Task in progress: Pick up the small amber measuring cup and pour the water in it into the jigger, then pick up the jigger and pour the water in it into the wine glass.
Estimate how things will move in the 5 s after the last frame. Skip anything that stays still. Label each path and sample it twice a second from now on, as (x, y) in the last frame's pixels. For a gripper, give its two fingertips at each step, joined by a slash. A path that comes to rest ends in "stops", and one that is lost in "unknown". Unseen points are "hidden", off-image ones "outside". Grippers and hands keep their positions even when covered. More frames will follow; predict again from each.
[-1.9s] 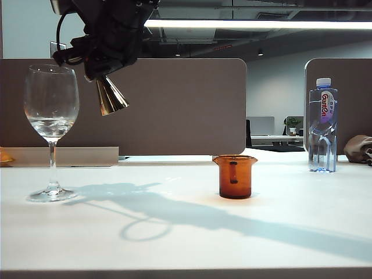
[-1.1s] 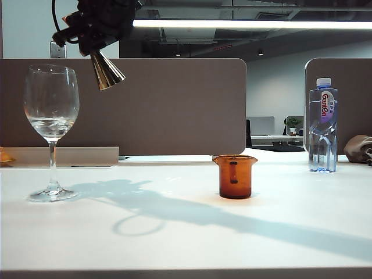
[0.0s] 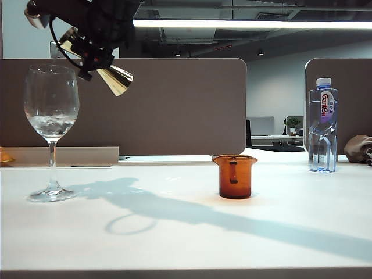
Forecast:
gold metal jigger: (96, 62) (104, 57) (99, 32) (94, 18) (122, 45) (140, 87) (144, 120) (147, 149) (149, 158) stops
robot's right gripper: (84, 69)/(87, 64) (96, 66)/(96, 60) (91, 40)/(91, 33) (83, 22)/(83, 15) (108, 46)/(111, 42) (133, 92)/(139, 91) (141, 130)/(148, 130) (138, 146)/(144, 146) (126, 153)/(153, 152) (121, 152)/(165, 147) (162, 92)/(214, 92)

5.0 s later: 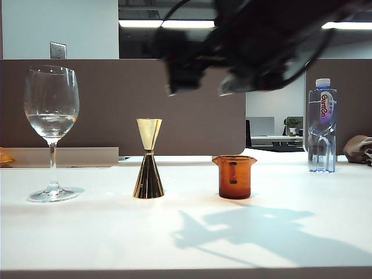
robot's right gripper: (164, 91)/(215, 92) (287, 85)/(290, 85) outside outside outside outside outside outside outside outside outside

